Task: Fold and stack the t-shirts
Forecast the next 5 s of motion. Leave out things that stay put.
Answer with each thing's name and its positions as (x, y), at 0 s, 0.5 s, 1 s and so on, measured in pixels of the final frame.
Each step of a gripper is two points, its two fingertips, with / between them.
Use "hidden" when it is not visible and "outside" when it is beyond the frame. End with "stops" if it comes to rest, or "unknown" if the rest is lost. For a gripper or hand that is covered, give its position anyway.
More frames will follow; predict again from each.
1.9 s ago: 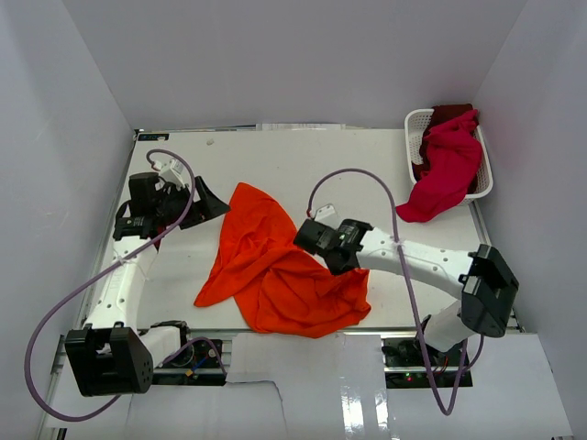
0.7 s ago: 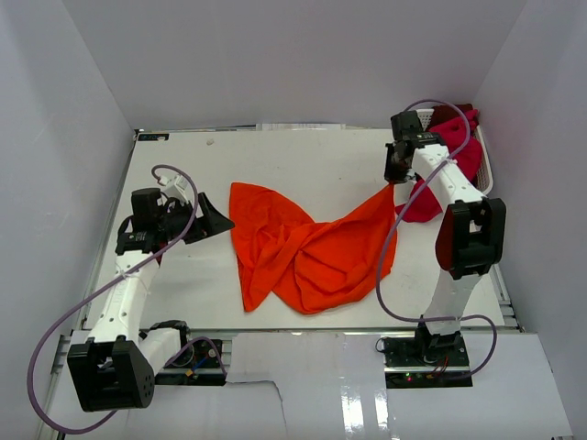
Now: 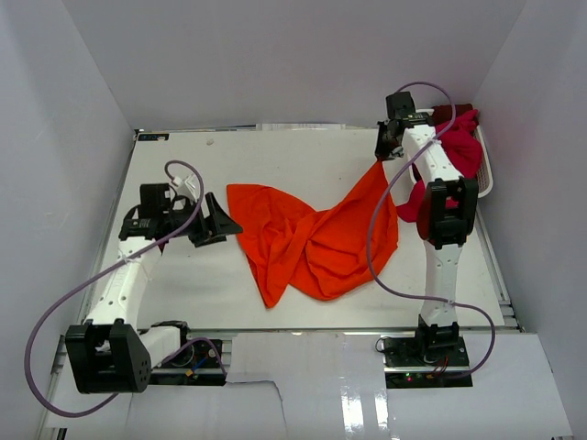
orange t-shirt: (313, 238) (313, 238) (313, 238) (313, 238) (313, 238) (317, 235) (322, 230) (327, 226) (312, 208) (290, 189) (289, 183)
robot's left gripper: (227, 237)/(242, 229) (249, 285)/(264, 273) (245, 299)/(265, 286) (254, 306)/(273, 294) (260, 305)/(274, 296) (268, 305)/(278, 299) (272, 299)/(273, 298) (276, 229)/(276, 229) (205, 165)/(205, 165) (192, 114)/(192, 114) (176, 112)/(176, 112)
robot's right gripper: (380, 160)/(380, 160) (378, 158)/(378, 158) (377, 163)/(377, 163) (377, 162)/(377, 162) (377, 163)/(377, 163) (377, 163)/(377, 163) (377, 168)/(377, 168) (383, 152)/(383, 152) (396, 133)/(396, 133) (398, 101)/(398, 101) (401, 100)/(401, 100)

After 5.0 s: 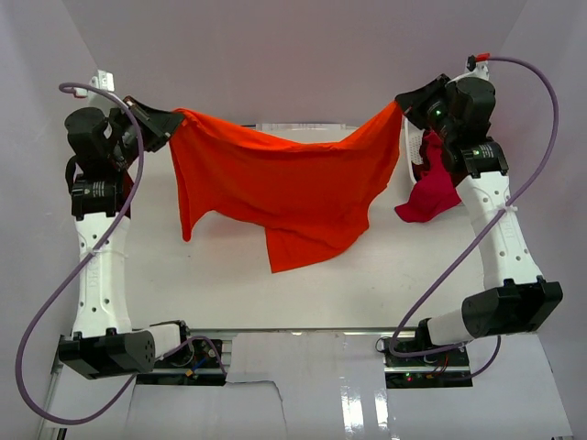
orange t-shirt: (291, 183) (274, 180) (265, 210) stops
robot's left gripper: (181, 113)/(181, 113) (158, 115)/(158, 115) (172, 157)/(172, 157) (185, 167)/(185, 167) (193, 163)/(193, 163) (190, 162)/(190, 162) (190, 162)/(190, 162) (192, 157)/(192, 157) (202, 154)/(202, 154) stops
robot's right gripper: (400, 97)/(400, 97) (417, 106)/(417, 106) (363, 178)/(363, 178) (337, 166)/(337, 166) (316, 160)/(322, 166) (317, 145)/(333, 148) (346, 150)/(356, 150) (339, 167)/(349, 162) (341, 166)/(350, 155) (334, 178)/(341, 158) (333, 172)/(337, 155)

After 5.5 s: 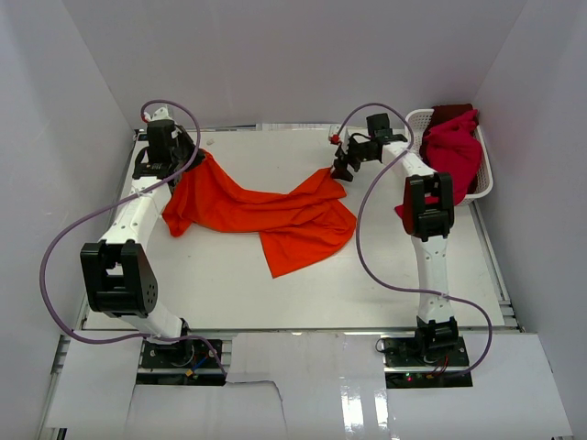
orange t-shirt: (265, 214) (265, 214) (265, 214) (267, 212) (267, 210) (287, 202) (313, 191) (317, 180) (315, 178) (305, 190) (294, 191)
robot's left gripper: (203, 152)/(203, 152) (202, 152)/(202, 152) (202, 152)/(202, 152) (202, 152)/(202, 152) (198, 159)/(198, 159) (177, 134)/(177, 134) (198, 175)/(198, 175) (196, 145)/(196, 145) (178, 135)/(178, 135) (177, 134)/(177, 134) (182, 130)/(182, 130)
robot's right gripper: (330, 176)/(335, 156) (327, 175)/(330, 158) (328, 169)/(328, 169) (333, 162)/(333, 162) (338, 158)/(338, 158) (361, 124)/(361, 124) (386, 114)/(386, 114) (414, 73)/(414, 73) (450, 88)/(450, 88) (460, 87)/(460, 87) (408, 102)/(408, 102)

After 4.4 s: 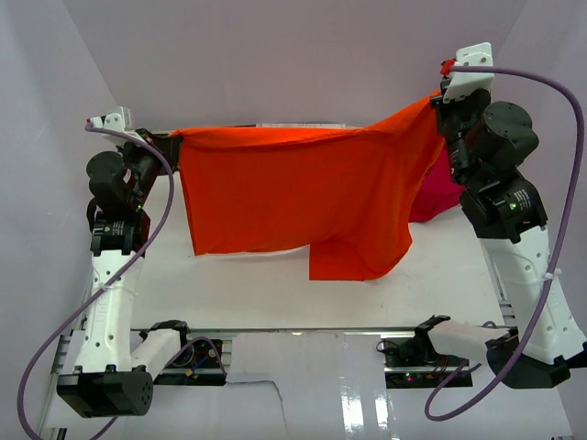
orange t-shirt: (307, 190) (296, 190) (291, 183) (304, 169) (315, 207) (316, 251) (312, 225) (321, 219) (330, 215) (334, 212) (329, 197)
robot's left gripper: (178, 135)/(178, 135) (180, 127)/(180, 127) (180, 129)/(180, 129) (157, 123)/(157, 123) (122, 158)/(122, 158) (122, 165)/(122, 165) (149, 167)/(149, 167) (157, 168)/(157, 168) (166, 148)/(166, 148) (182, 179)/(182, 179) (195, 147)/(195, 147)
robot's right gripper: (455, 86)/(455, 86) (424, 91)/(424, 91) (406, 102)/(406, 102) (465, 97)/(465, 97) outside (578, 170)/(578, 170) (509, 148)/(509, 148) (502, 144)/(502, 144) (495, 140)/(495, 140) (475, 129)/(475, 129) (449, 133)/(449, 133)

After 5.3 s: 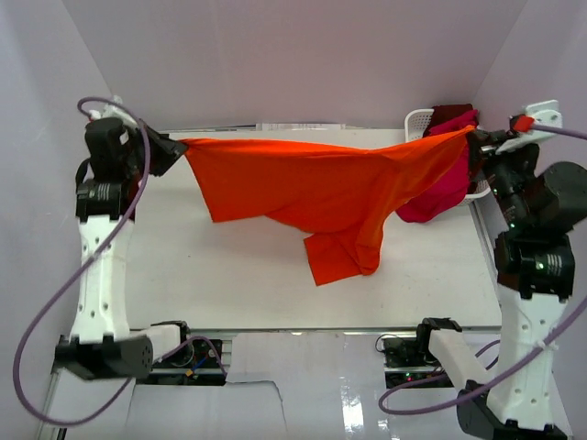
orange t-shirt: (326, 189) (325, 234) (303, 282) (307, 276) (299, 269) (292, 263) (289, 257) (290, 255) (288, 246) stops
robot's left gripper: (184, 144)/(184, 144) (115, 181)/(115, 181) (161, 211)/(161, 211) (188, 225)/(188, 225) (194, 204)/(194, 204) (202, 189)/(202, 189) (207, 177)/(207, 177) (213, 181)/(213, 181) (208, 177)/(208, 177) (199, 171)/(204, 164) (201, 176)/(206, 169)
robot's right gripper: (471, 128)/(471, 128) (580, 189)/(580, 189) (482, 187)/(482, 187) (441, 198)/(441, 198) (421, 185)/(421, 185) (390, 165)/(390, 165) (370, 164)/(370, 164) (365, 162)/(365, 162) (366, 153)/(366, 153) stops

